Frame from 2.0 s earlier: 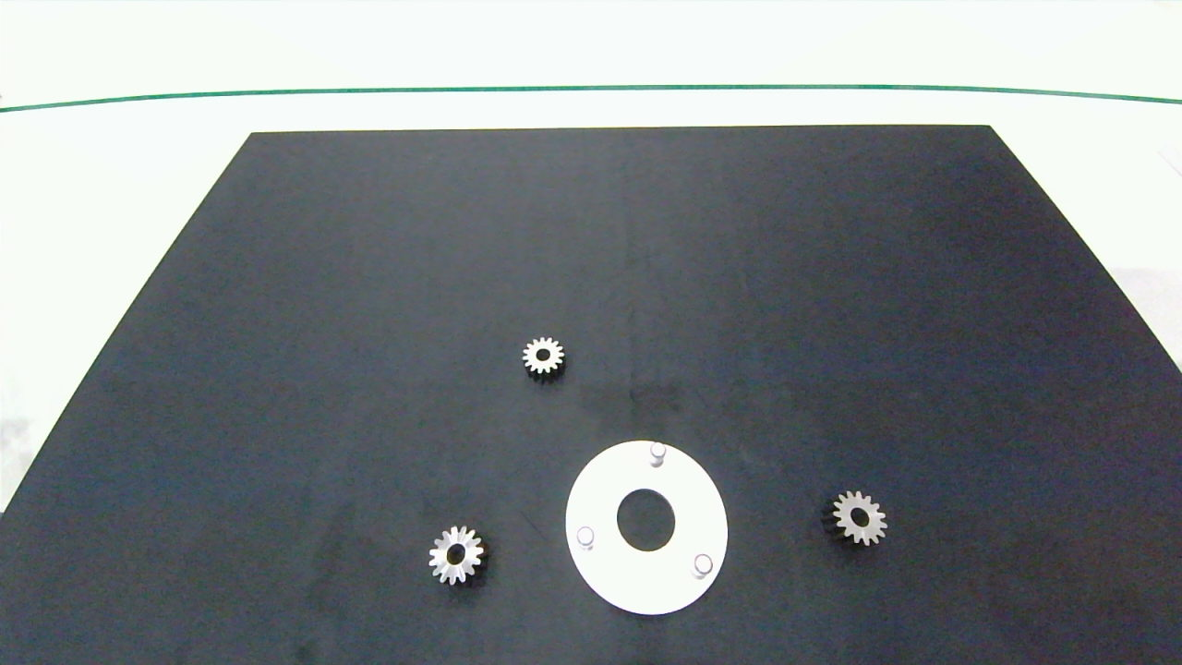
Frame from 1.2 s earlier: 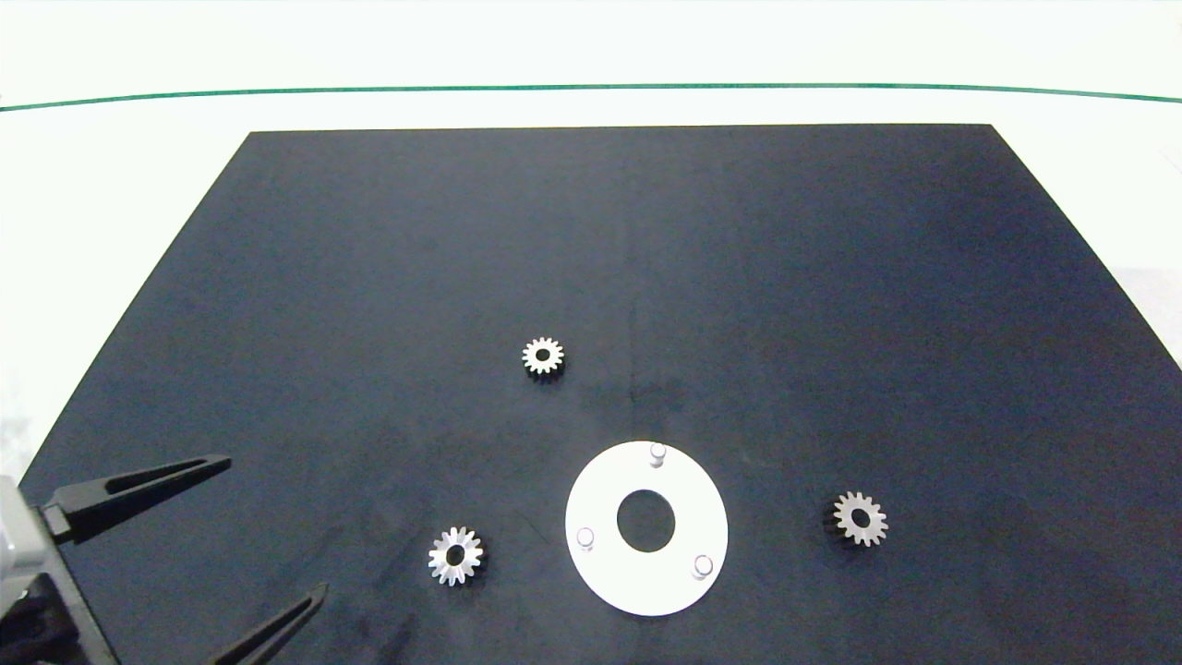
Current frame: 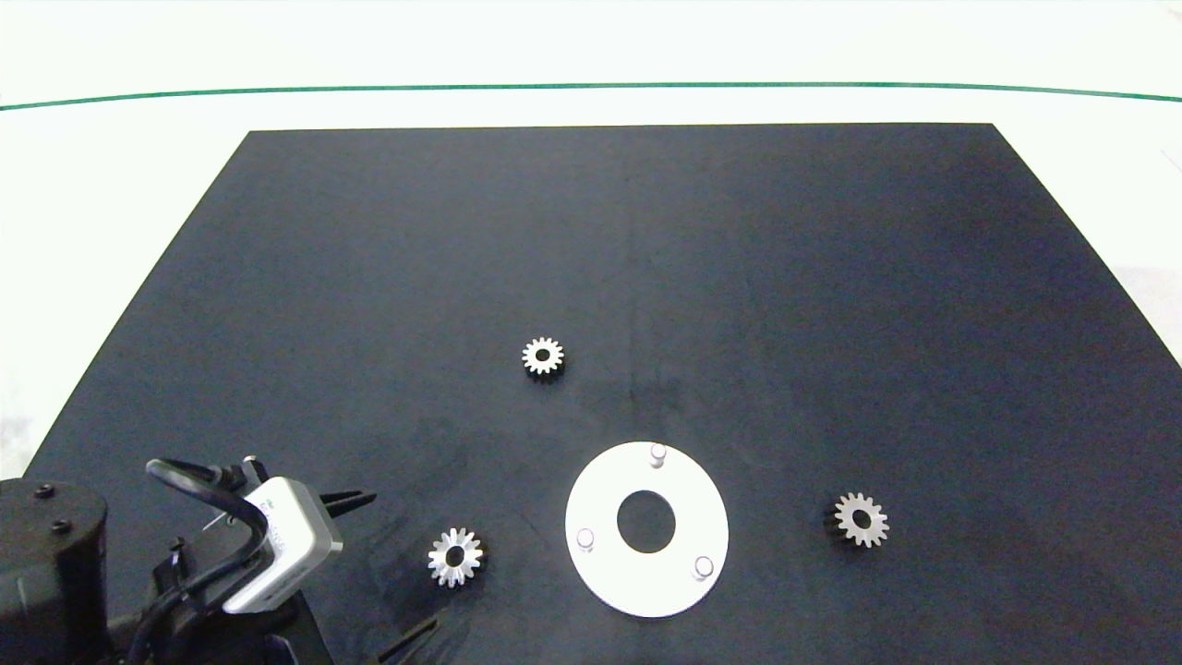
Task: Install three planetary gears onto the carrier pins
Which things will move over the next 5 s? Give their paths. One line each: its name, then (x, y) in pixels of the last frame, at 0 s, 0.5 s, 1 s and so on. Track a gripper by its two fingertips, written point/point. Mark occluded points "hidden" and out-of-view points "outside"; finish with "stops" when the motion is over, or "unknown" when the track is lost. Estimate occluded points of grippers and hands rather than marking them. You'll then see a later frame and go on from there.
robot's left gripper: (370, 504)/(438, 618) (402, 499)/(470, 612) (431, 508)/(496, 619) (442, 516)/(504, 621) (445, 525)/(499, 615) (448, 530)/(492, 603) (453, 535)/(488, 592) (460, 542)/(485, 582) (465, 550)/(481, 576) (470, 558)/(477, 569) (476, 550)/(480, 557)

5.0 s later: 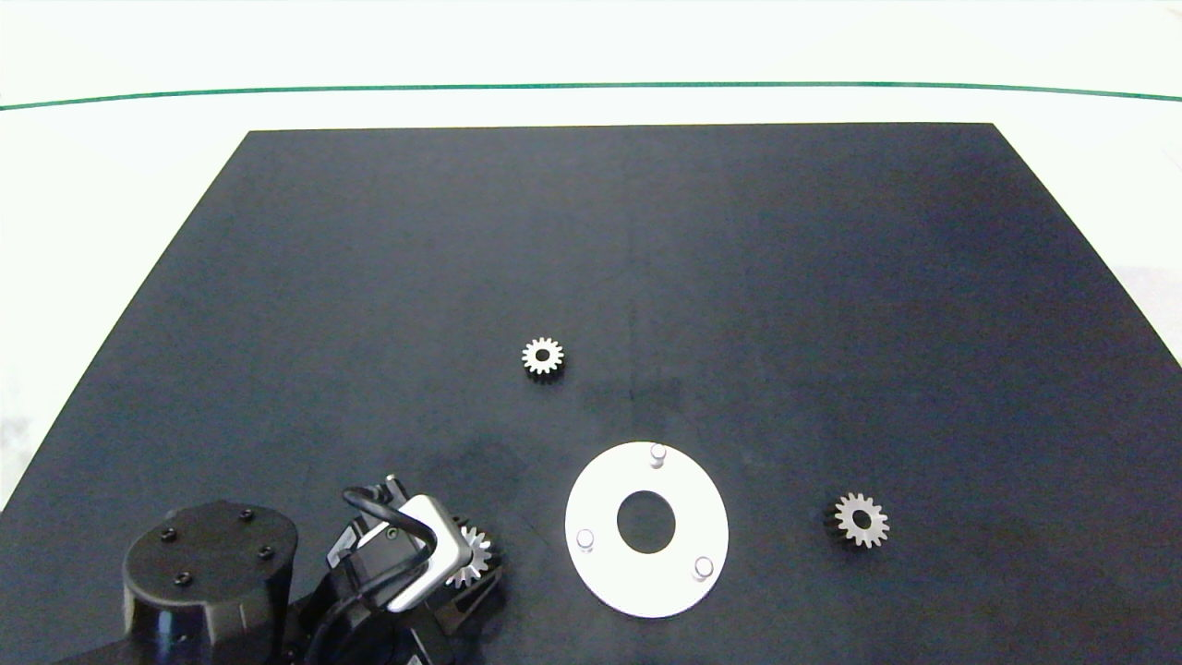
small silver gear: (465, 556) (487, 538) (483, 542) (493, 532) hidden hidden hidden hidden hidden hidden hidden
robot's left gripper: (476, 550)/(480, 557) (502, 531)/(506, 537) (489, 538)/(492, 545) (505, 529)/(509, 537) (537, 549)/(541, 557) (584, 551)/(588, 560) (608, 548)/(612, 556) (611, 551)/(615, 559) (596, 540)/(600, 548) stops

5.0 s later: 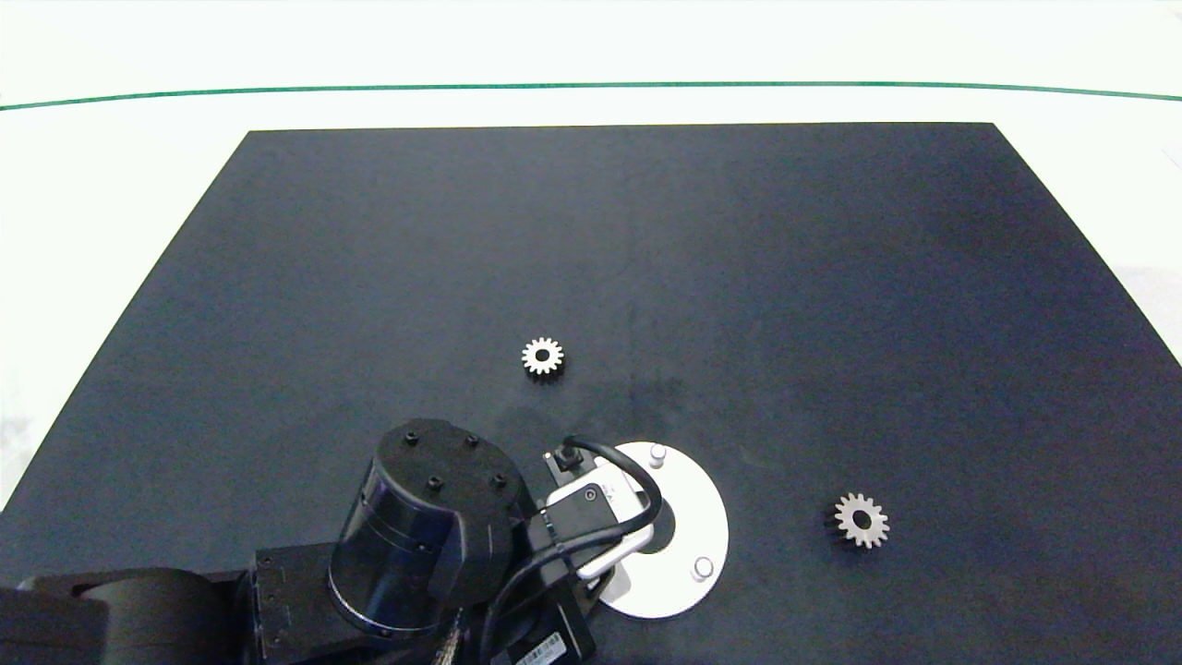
robot's left gripper: (589, 537)/(592, 545) (596, 533)/(599, 541) (597, 533)/(600, 540) (593, 530)/(597, 537) (594, 531)/(598, 538) (596, 532)/(600, 540) (599, 533)/(602, 541) (594, 534)/(598, 542) (594, 535)/(597, 542) (570, 479)/(630, 599) (575, 438)/(643, 557)

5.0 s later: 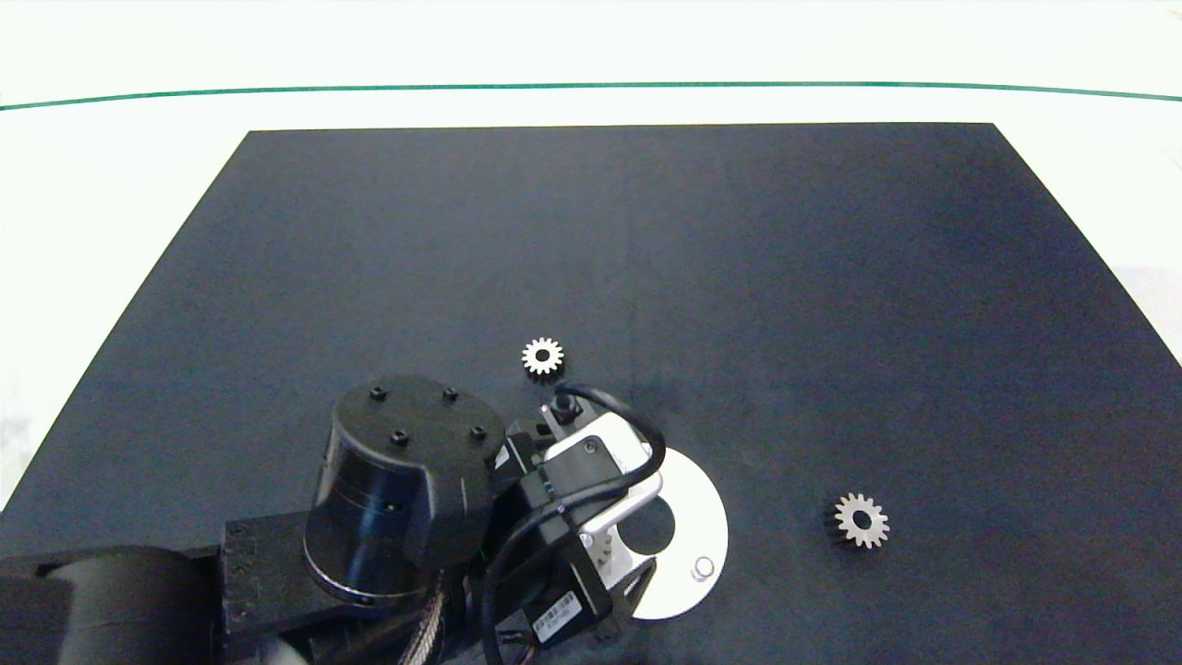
robot's left gripper: (575, 438)/(643, 557) (539, 343)/(611, 441) (521, 315)/(585, 392) (519, 316)/(580, 386) (524, 328)/(582, 395) (525, 336)/(573, 392) (529, 340)/(569, 387) (533, 345)/(564, 380) (539, 348)/(561, 374) (543, 354)/(556, 369) (547, 358)/(553, 364)

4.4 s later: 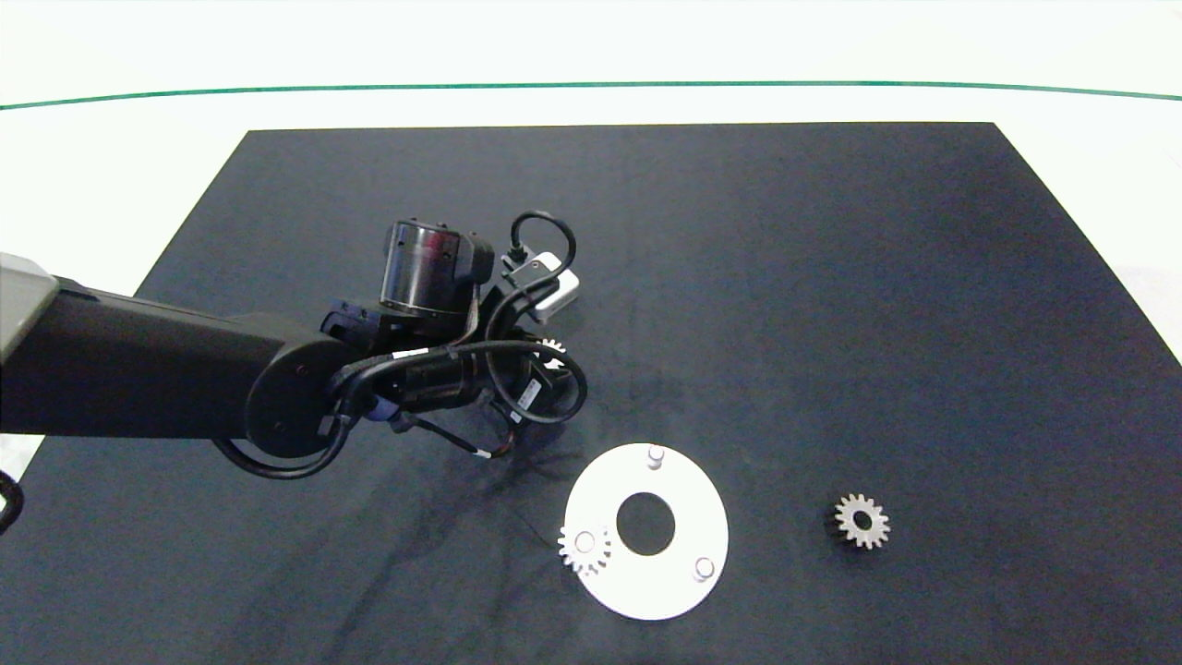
small silver gear: (547, 357) (548, 364) (549, 372) (566, 383) (616, 421) (653, 449) (661, 454) (665, 457) (660, 455) stops
robot's left gripper: (543, 352)/(558, 370) (546, 357)/(553, 365) (545, 363)/(547, 366) (571, 372)/(573, 375) (635, 417)/(637, 421) (656, 448)/(659, 452) (669, 451)/(671, 454) (670, 453)/(672, 457) (669, 453)/(671, 457) (658, 444)/(660, 447) (658, 446)/(660, 449)

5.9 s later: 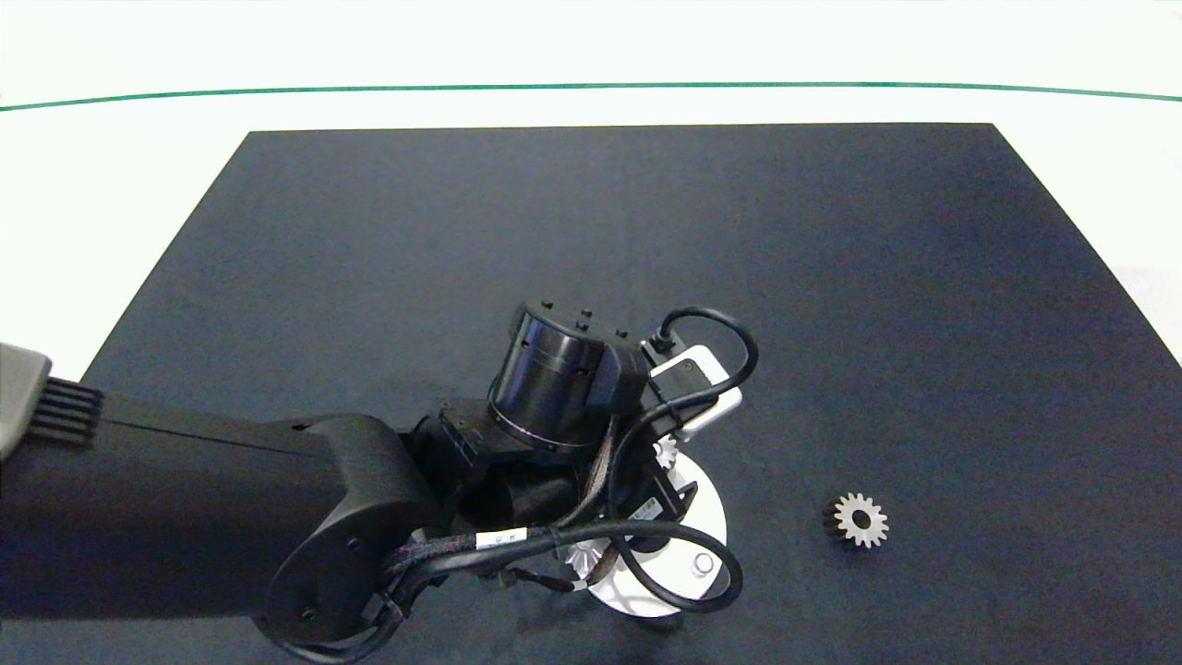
robot's left gripper: (632, 397)/(693, 496) (512, 334)/(584, 423) (255, 390)/(360, 468) (112, 464)/(240, 546) (58, 474)/(194, 561) (46, 475)/(183, 564) (49, 483)/(185, 568) (53, 485)/(188, 571) stops
robot's right gripper: outside outside (1116, 656)/outside (945, 592)/(1035, 510) (874, 581)/(958, 510) (833, 553)/(915, 489) (814, 538)/(891, 482) (819, 534)/(882, 488) (823, 531)/(874, 494) (828, 517)/(866, 491) (833, 513)/(859, 495)

